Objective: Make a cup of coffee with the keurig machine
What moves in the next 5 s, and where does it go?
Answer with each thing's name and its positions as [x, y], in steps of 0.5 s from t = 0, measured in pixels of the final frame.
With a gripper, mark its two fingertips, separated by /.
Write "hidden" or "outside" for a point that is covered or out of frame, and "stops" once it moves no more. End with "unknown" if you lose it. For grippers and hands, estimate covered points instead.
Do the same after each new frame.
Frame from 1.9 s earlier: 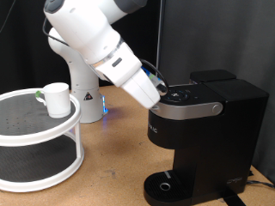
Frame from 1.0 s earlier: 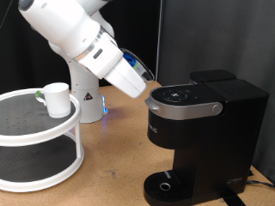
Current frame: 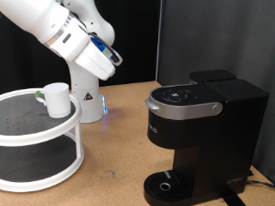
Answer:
robot gripper: [111, 75]/[111, 73] [99, 67]/[100, 64] [87, 58]/[89, 56] [81, 54]/[82, 51] [69, 50]/[71, 46] [51, 45]/[53, 41] [43, 44]/[45, 40] [34, 44]/[37, 40] [24, 46]/[27, 42] [23, 51]/[26, 47] [24, 62]/[27, 57]

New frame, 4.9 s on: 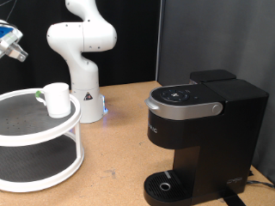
white mug with green-marked handle: [56, 100] [56, 100] [56, 100] [56, 100] [56, 100] [56, 100] [56, 100] [56, 100] [56, 99] [55, 93] [54, 84]
robot gripper: [24, 60]/[27, 55] [23, 70]/[29, 63] [22, 80]/[30, 70] [22, 91]/[32, 78] [28, 94]/[35, 81] [33, 95]/[39, 82] [36, 97]/[43, 84] [38, 95]/[43, 87] [39, 93]/[42, 89] [38, 87]/[40, 83] [36, 78]/[38, 74]

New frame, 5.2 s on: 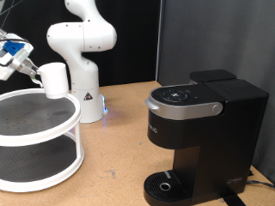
white mug with green-marked handle: [53, 80] [68, 88] [83, 96] [95, 105] [95, 109] [106, 134] [118, 143] [130, 151] [142, 160] [150, 163] [156, 166]
robot gripper: [35, 75]/[37, 70] [50, 83]/[53, 78] [65, 90]/[68, 85] [76, 99]/[80, 93] [76, 103]/[80, 98] [89, 126]/[92, 121] [101, 135]/[104, 129] [113, 143]/[116, 138] [125, 152]/[128, 147] [133, 155]/[136, 150] [139, 158]/[142, 153]

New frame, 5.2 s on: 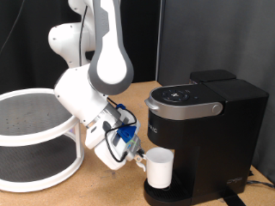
white mug with green-marked handle: [158, 167] [158, 176] stops
robot gripper: [140, 160]/[144, 154] [141, 164]/[144, 157] [137, 171]/[143, 152] [119, 163]/[128, 142] [111, 154]/[119, 133] [112, 144]/[119, 124] [108, 119]/[116, 102] [105, 96]/[114, 82] [103, 80]/[112, 67] [103, 73]/[113, 60] [118, 66]/[120, 53]

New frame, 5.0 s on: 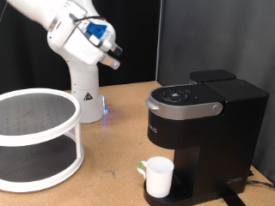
robot gripper: [118, 66]/[120, 53] [135, 63]/[133, 50] [146, 56]/[138, 46] [167, 53]/[155, 43] [184, 54]/[167, 45] [191, 63]/[172, 52] [189, 82]/[171, 70] [183, 88]/[171, 81] [177, 94]/[172, 90] [176, 95]/[173, 93] [174, 96]/[172, 94]

